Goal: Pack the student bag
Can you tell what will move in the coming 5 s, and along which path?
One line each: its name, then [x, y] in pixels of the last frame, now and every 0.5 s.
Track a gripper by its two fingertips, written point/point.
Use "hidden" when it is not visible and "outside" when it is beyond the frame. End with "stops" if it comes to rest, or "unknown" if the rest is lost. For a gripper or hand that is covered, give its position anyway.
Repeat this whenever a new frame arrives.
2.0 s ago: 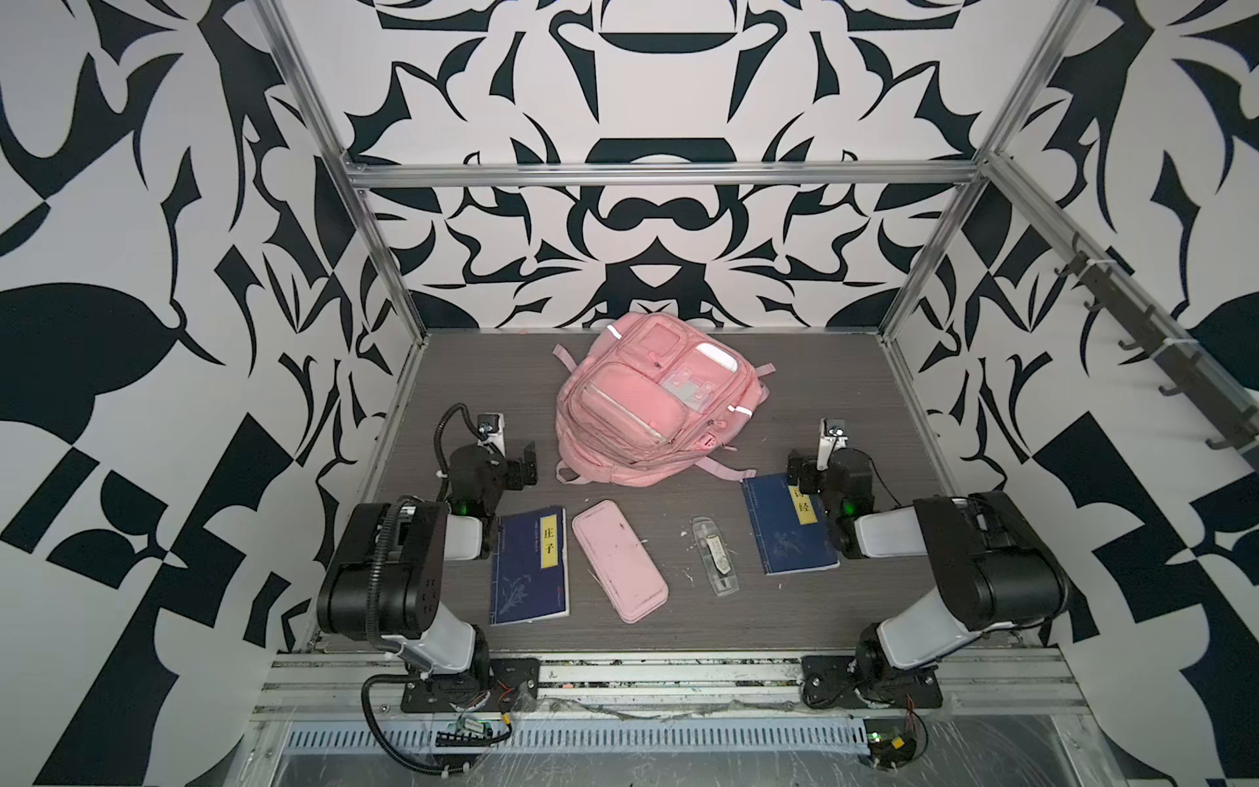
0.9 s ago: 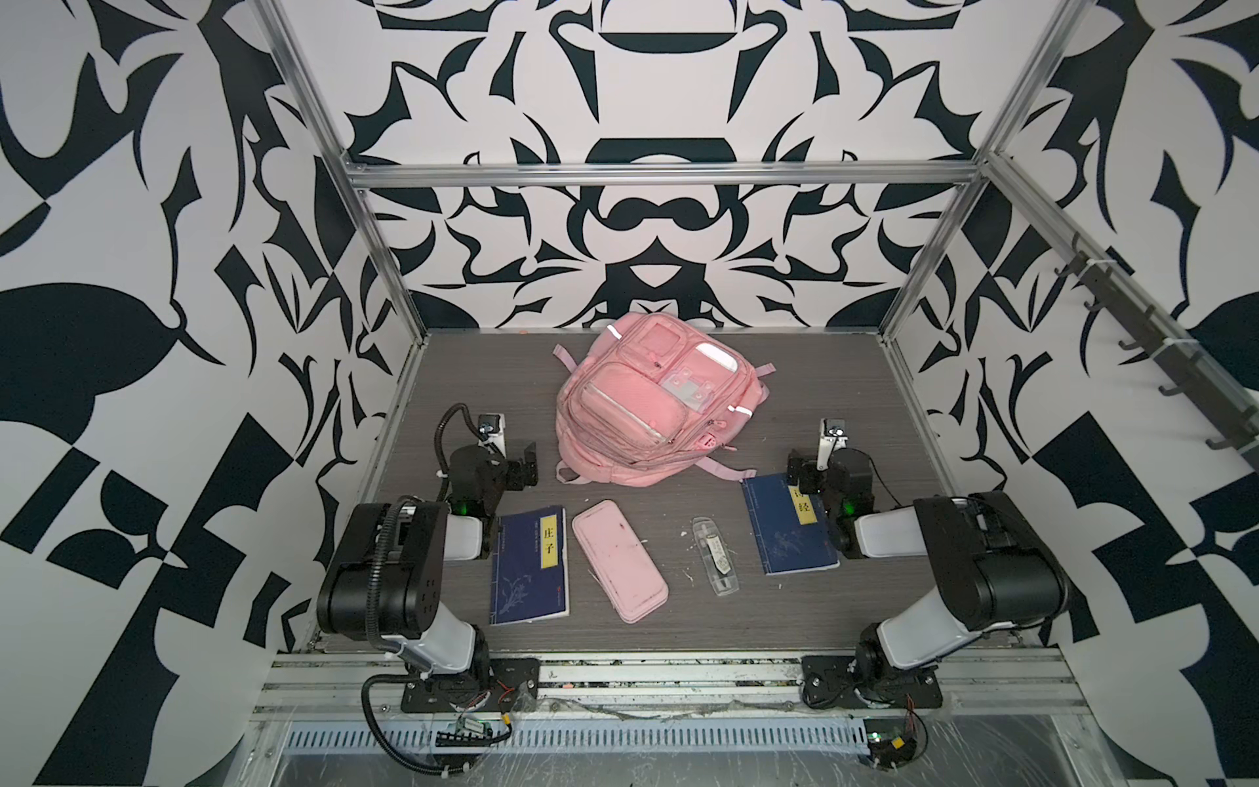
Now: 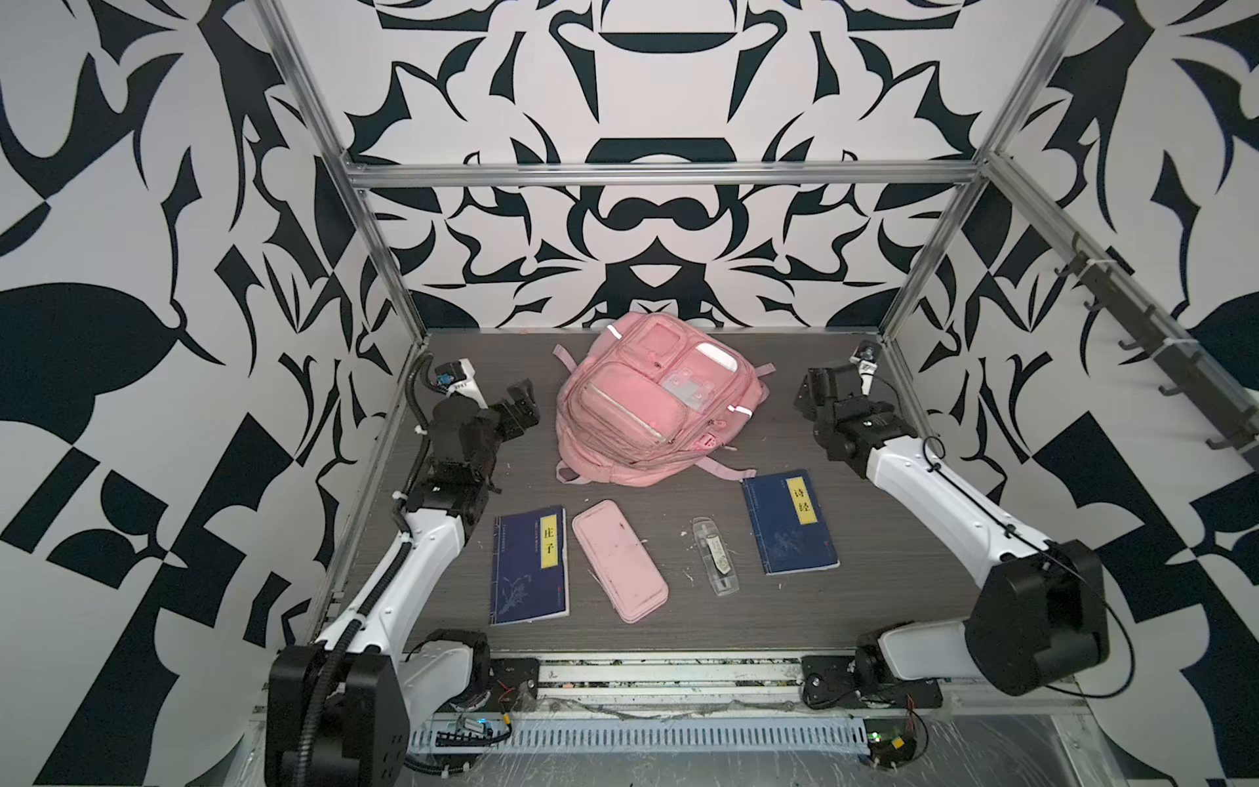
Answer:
robot's left gripper: [485, 400]/[529, 383] [564, 421]/[597, 395] [611, 445]/[636, 423] [638, 450]/[656, 429] [648, 449]/[663, 431] [643, 449]/[659, 430] [642, 456]/[658, 438] [645, 457]/[658, 441] [649, 444]/[649, 444] [641, 431]/[641, 430] [639, 430]/[639, 429]
robot's right gripper: [818, 386]/[870, 407] [737, 425]/[786, 426] [712, 443]/[755, 440] [711, 439]/[750, 436] [715, 443]/[754, 441] [716, 443]/[754, 441] [717, 443]/[753, 441] [717, 443]/[753, 441] [716, 445]/[753, 443] [711, 444]/[746, 443] [707, 454]/[732, 452]

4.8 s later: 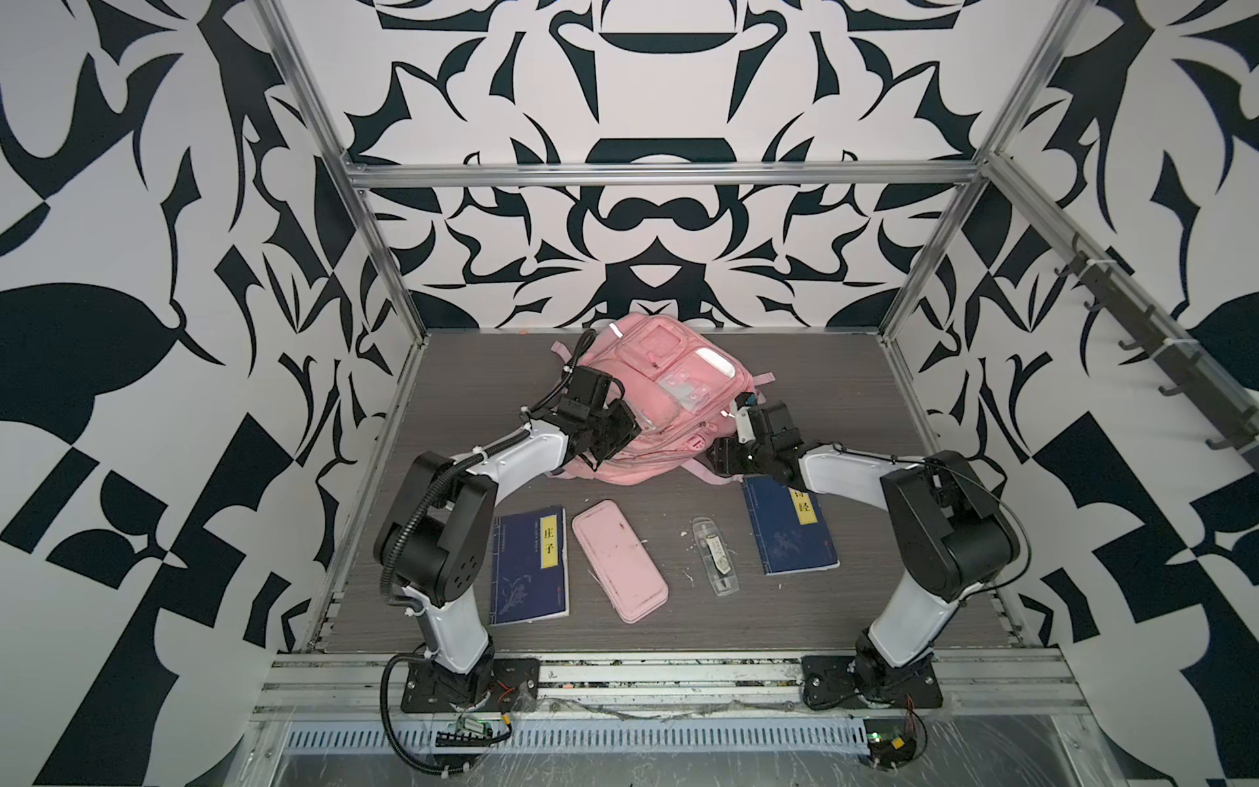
robot's right gripper: [708, 453]/[737, 453] [708, 454]/[727, 452] [713, 455]/[725, 454] [714, 456]/[723, 455] [715, 460]/[724, 459] [716, 462]/[724, 461] [717, 462]/[721, 462] [716, 458]/[717, 458] [705, 468]/[706, 468] [671, 471]/[672, 471] [634, 470]/[635, 470]

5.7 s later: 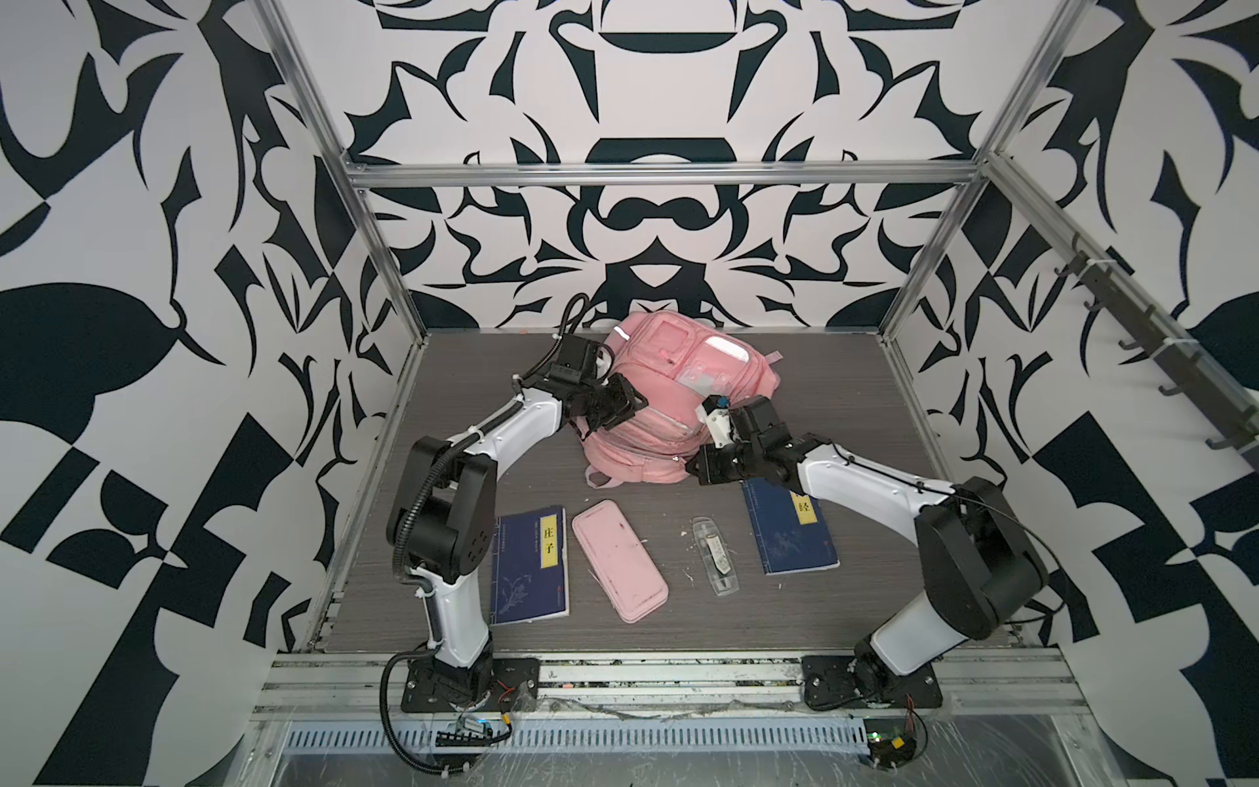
pink backpack: [673, 395] [680, 398] [683, 399] [687, 403] [689, 405] [690, 408] [692, 411] [696, 413] [698, 413] [692, 412] [672, 408]
robot's left gripper: [634, 412]/[646, 403] [609, 420]/[624, 413] [609, 433]/[623, 427] [613, 434]/[623, 429] [616, 434]/[624, 430] [612, 432]/[623, 426] [612, 387]/[626, 380] [631, 397]/[644, 392] [638, 397]/[652, 392] [645, 401]/[646, 401] [604, 411]/[605, 410]
robot's right gripper: [687, 467]/[688, 467] [722, 468]/[723, 468] [720, 470]/[721, 470] [699, 486]/[699, 486] [661, 470]/[662, 470] [643, 468]/[644, 468] [666, 476]/[667, 476] [684, 477]/[685, 476] stops

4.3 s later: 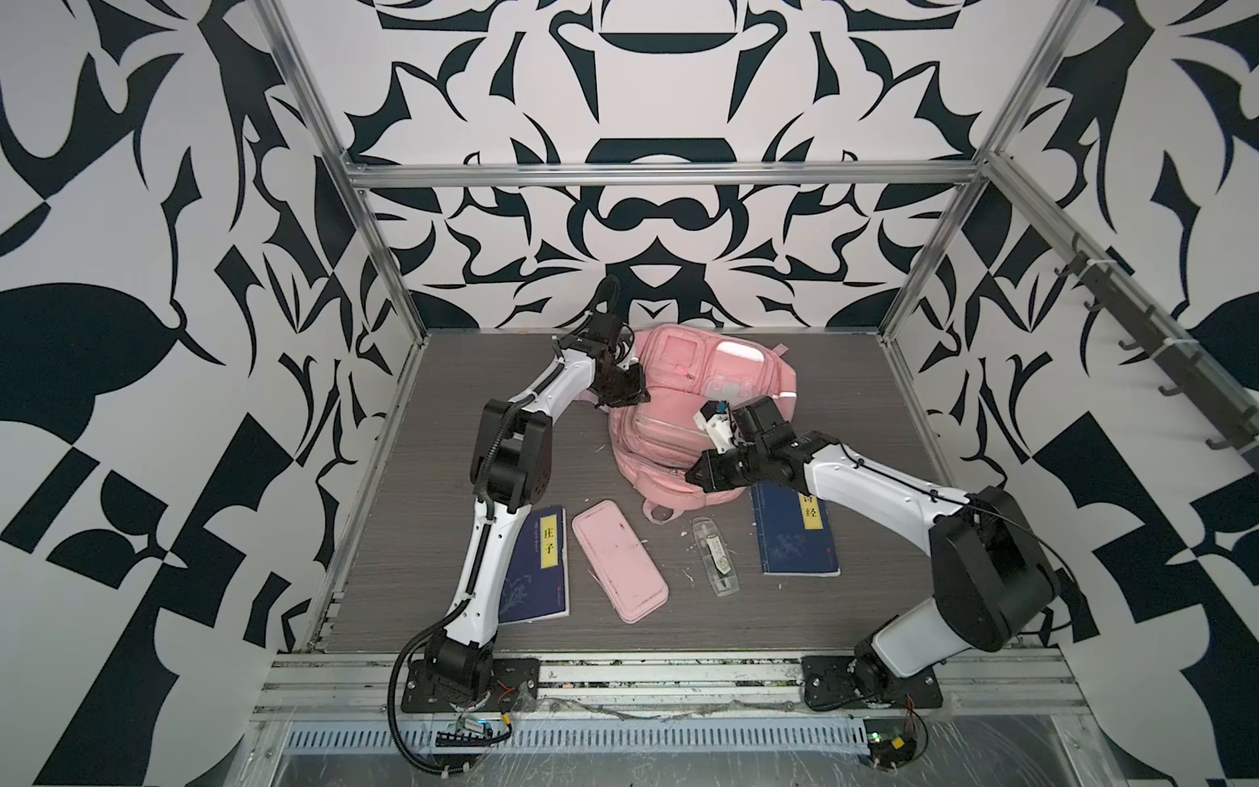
pink backpack: [698, 413] [679, 409] [660, 405] [650, 403] [654, 403] [664, 403] [673, 400] [676, 399] [665, 406] [657, 412] [655, 415]
robot's left gripper: [644, 401]/[650, 399] [621, 407]/[622, 407] [604, 402]/[604, 402] [606, 400]/[606, 400] [608, 400]/[608, 399] [612, 400]/[627, 382] [585, 369]/[604, 356] [599, 385]/[612, 376] [594, 392]/[595, 391] [578, 399]/[578, 398] [574, 398]/[575, 397]
robot's right gripper: [688, 477]/[688, 477] [687, 479]/[688, 479] [672, 487]/[673, 487] [639, 473]/[640, 472] [614, 468]/[614, 468] [651, 471]/[652, 471] [707, 463]/[707, 463] [707, 463]/[708, 463] [696, 474]/[697, 474] [659, 494]/[659, 494] [662, 496]/[663, 496]

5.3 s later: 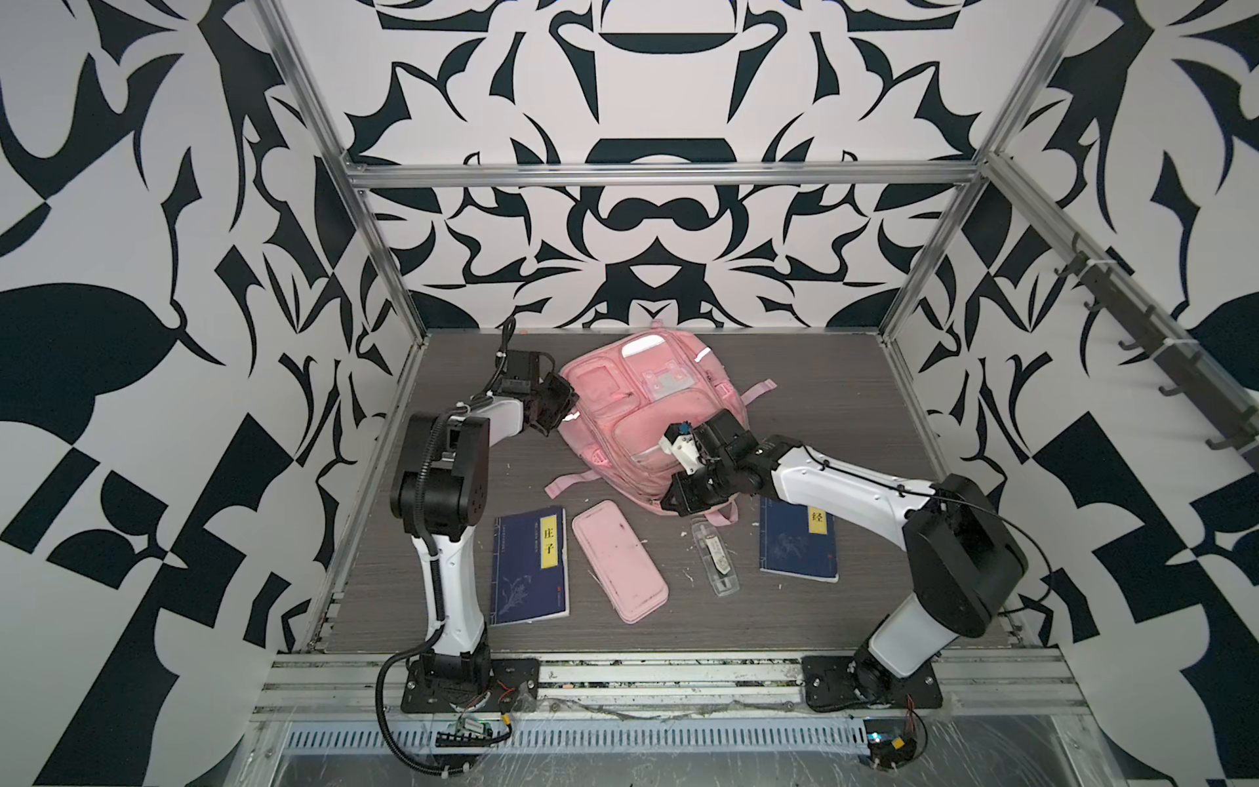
pink backpack: [653, 417] [653, 419] [651, 419] [653, 418] [665, 412] [665, 411] [652, 409] [636, 407] [648, 409] [661, 408] [677, 406]
robot's left gripper: [574, 398]/[575, 397] [573, 398]/[574, 397] [576, 398]/[577, 397] [575, 408]/[575, 407] [590, 412]/[590, 411] [589, 412]/[590, 411] [566, 413]/[566, 412] [550, 419]/[550, 418] [554, 420]/[564, 399] [595, 407]/[622, 387] [631, 415]/[662, 403]
robot's right gripper: [662, 506]/[662, 506] [640, 507]/[641, 507] [607, 483]/[608, 483] [618, 472]/[619, 472] [646, 477]/[647, 477] [616, 468]/[617, 468] [606, 460]/[611, 460] [643, 471]/[656, 471] [712, 448]/[741, 454] [770, 447]/[813, 471] [791, 488]/[837, 509]

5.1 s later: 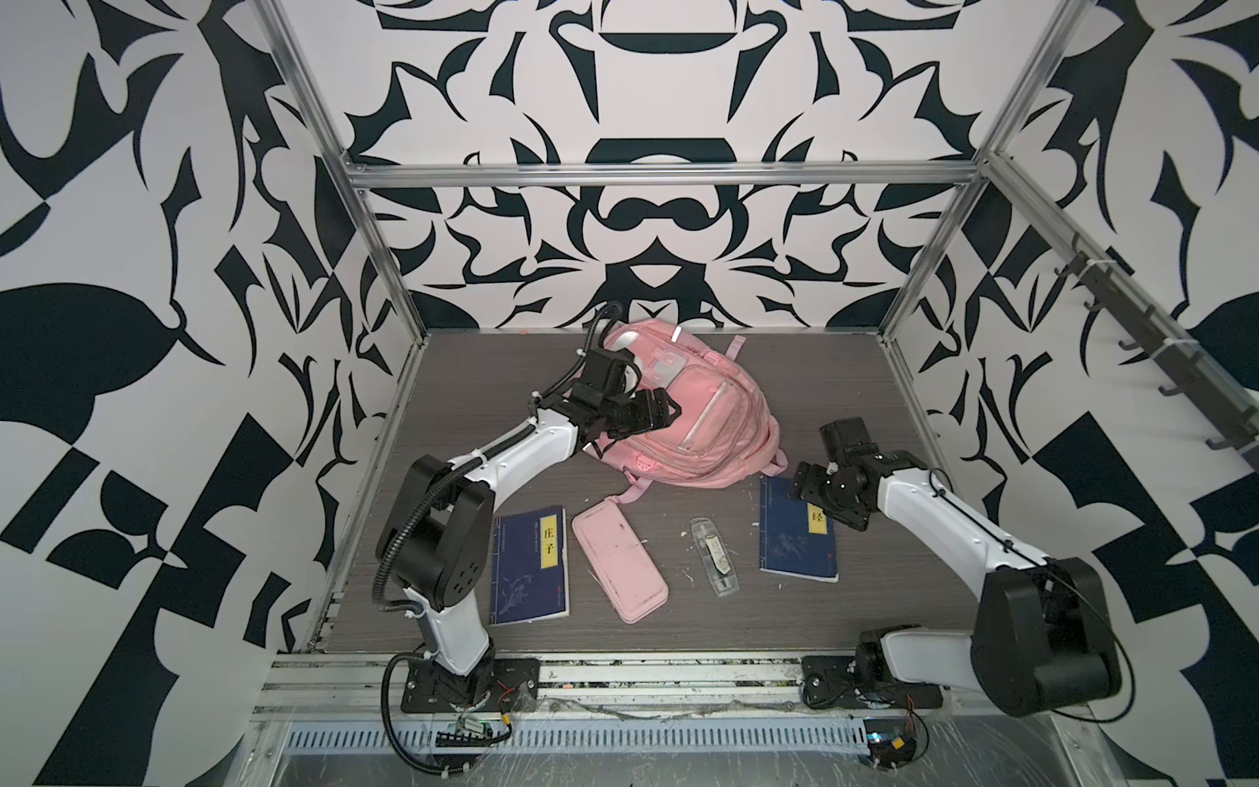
robot's left gripper: [649, 421]/[681, 412] [727, 492]/[757, 492] [743, 507]/[772, 507] [746, 515]/[774, 513] [752, 514]/[778, 512] [759, 516]/[780, 513] [770, 512]/[782, 507] [772, 510]/[782, 507] [771, 512]/[781, 509] [775, 512]/[787, 510] [776, 513]/[791, 513]
robot's right gripper: [794, 493]/[838, 513] [814, 525]/[843, 542] [820, 522]/[839, 534] [821, 521]/[833, 529] [821, 523]/[831, 530] [819, 524]/[830, 532] [824, 526]/[837, 533] stops

